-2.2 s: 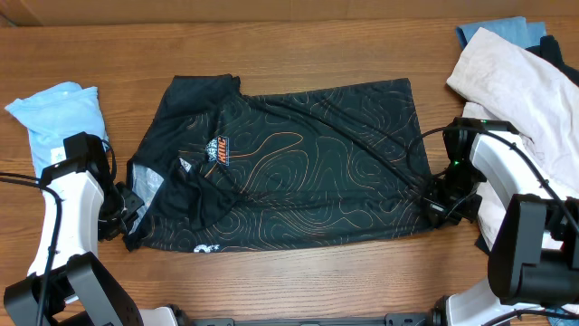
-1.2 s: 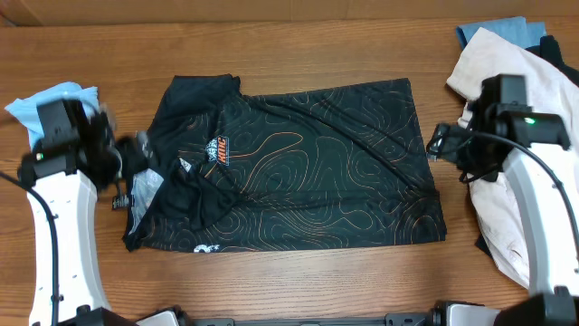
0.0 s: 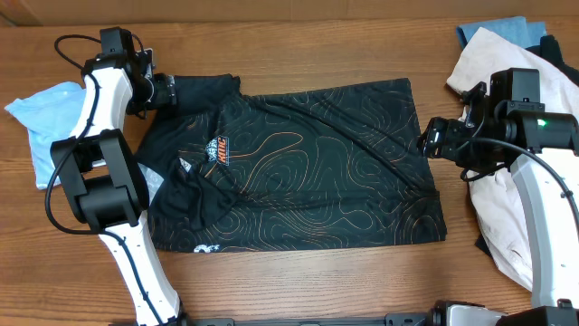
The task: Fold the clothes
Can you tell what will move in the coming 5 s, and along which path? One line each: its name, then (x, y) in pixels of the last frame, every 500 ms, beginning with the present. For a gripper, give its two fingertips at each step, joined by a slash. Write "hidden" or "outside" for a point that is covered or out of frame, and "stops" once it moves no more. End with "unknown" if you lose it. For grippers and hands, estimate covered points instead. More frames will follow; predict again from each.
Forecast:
robot's left gripper: (150, 105)/(177, 98) (169, 106)/(172, 105) (167, 103)/(167, 103) (167, 111)/(167, 110) (167, 111)/(167, 111) (167, 111)/(167, 110) (168, 114)/(168, 114) (169, 104)/(169, 104) (169, 101)/(169, 101) (169, 101)/(169, 101) (169, 109)/(169, 109)
robot's right gripper: (418, 146)/(456, 156) (422, 139)/(453, 147) (416, 72)/(444, 77) (393, 87)/(422, 91) (395, 87)/(414, 89) (392, 86)/(403, 87) (409, 89)/(413, 91) (416, 89)/(431, 93) (404, 78)/(425, 82) (400, 84)/(404, 84) (414, 94)/(414, 94)

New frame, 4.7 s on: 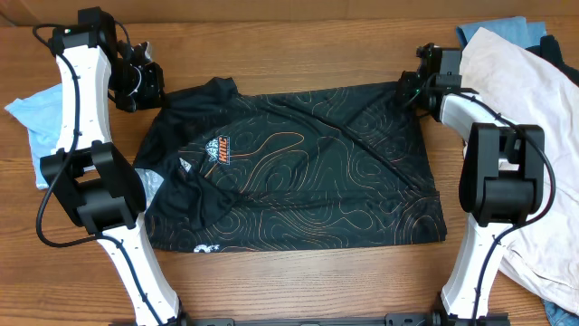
black patterned jersey: (287, 171) (289, 174) (290, 182) (289, 192) (289, 197) stops
robot's left gripper: (170, 103)/(170, 103) (168, 116)/(168, 116) (156, 123)/(157, 123) (150, 153)/(150, 153) (150, 176)/(150, 176) (156, 202)/(156, 202) (156, 205)/(156, 205) (156, 205)/(156, 205) (156, 211)/(156, 211) stops
robot's right gripper: (404, 87)/(404, 87) (422, 100)/(422, 100) (434, 110)/(434, 110) (439, 145)/(439, 145) (439, 171)/(440, 171) (446, 182)/(446, 182) (440, 210)/(440, 210) (439, 211)/(443, 212) (435, 208)/(446, 211) (430, 203)/(448, 207) (429, 198)/(447, 202)

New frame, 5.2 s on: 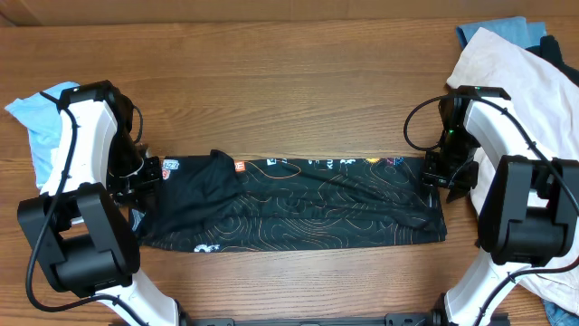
robot's left gripper: (146, 212)/(156, 209) (141, 181)/(162, 174) (166, 176)/(178, 171) (174, 173)/(175, 173) (186, 168)/(186, 168) (219, 182)/(219, 182) (240, 196)/(242, 196) (235, 191)/(239, 191) (226, 208)/(231, 208) (225, 206)/(227, 206) (225, 200)/(226, 200)
robot's right gripper: (429, 198)/(447, 202) (428, 197)/(446, 201) (429, 197)/(446, 201) (428, 197)/(446, 201) (428, 197)/(446, 201) (428, 197)/(446, 201) (429, 197)/(447, 201) (428, 197)/(447, 202) (422, 183)/(449, 195) (411, 196)/(440, 208) (416, 206)/(416, 206)

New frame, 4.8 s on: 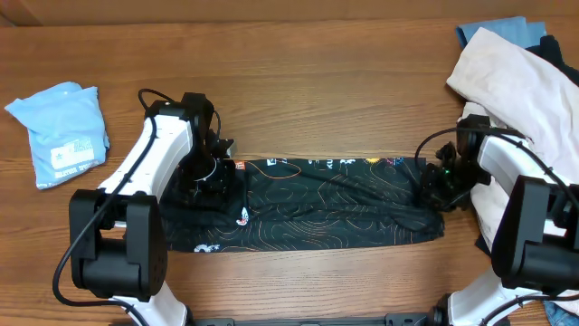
black patterned jersey: (290, 204) (289, 204) (275, 202) (260, 201) (253, 202) (249, 202) (245, 203) stops
robot's left gripper: (224, 200)/(226, 200) (220, 192)/(221, 192) (181, 185)/(183, 184) stops
robot's right gripper: (416, 203)/(423, 207) (421, 203)/(422, 203) (411, 179)/(411, 179) (336, 185)/(337, 185) (292, 186)/(292, 186) (279, 187)/(279, 187) (270, 193)/(273, 192) (271, 196)/(292, 185) (289, 185)/(304, 180) (290, 188)/(304, 184) (251, 194)/(264, 186)

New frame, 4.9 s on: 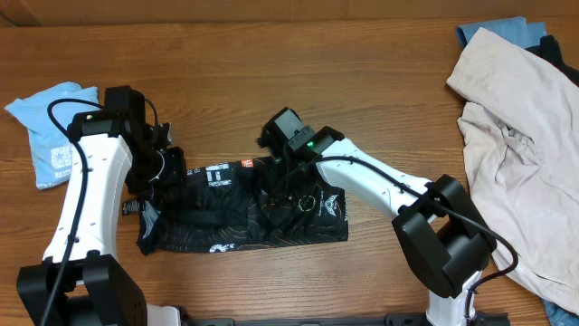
black patterned jersey: (244, 203) (244, 203) (244, 203) (246, 203) (246, 203) (246, 206) (208, 210) (200, 210) (217, 211) stops
robot's left gripper: (180, 188)/(183, 187) (180, 188)/(183, 187) (174, 197)/(186, 193) (141, 224)/(177, 209) (139, 229)/(171, 211) (162, 219)/(162, 218) (113, 204)/(114, 202) (131, 176)/(133, 176) (204, 178)/(207, 177) (218, 187)/(222, 187) (228, 205)/(245, 205)
robot's right gripper: (262, 190)/(276, 183) (251, 192)/(269, 181) (311, 174)/(337, 167) (374, 167)/(403, 166) stops

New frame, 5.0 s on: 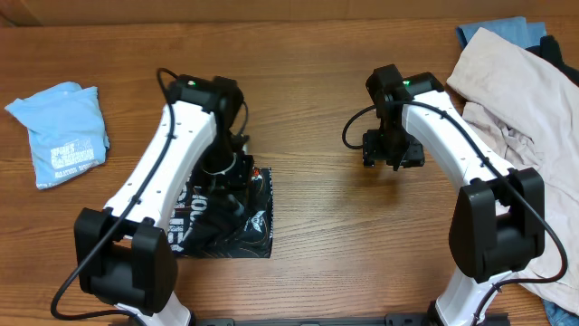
black patterned jersey: (220, 212) (218, 212) (218, 212) (218, 212) (218, 212) (231, 215) (242, 217) stops
robot's left gripper: (228, 205)/(245, 205) (207, 198)/(220, 197) (170, 197)/(188, 191) (167, 199)/(185, 193) (166, 199)/(186, 193) (166, 201)/(186, 195) (168, 201)/(186, 196) (177, 165)/(197, 162) (230, 158)/(254, 167) (248, 179)/(263, 189) (250, 185)/(259, 190)
robot's right gripper: (373, 168)/(404, 167) (341, 167)/(368, 165) (260, 202)/(282, 190) (225, 229)/(249, 213) (237, 223)/(237, 223) (264, 245)/(270, 243) (289, 240)/(295, 238) (293, 229)/(309, 223) (307, 199)/(327, 195) stops

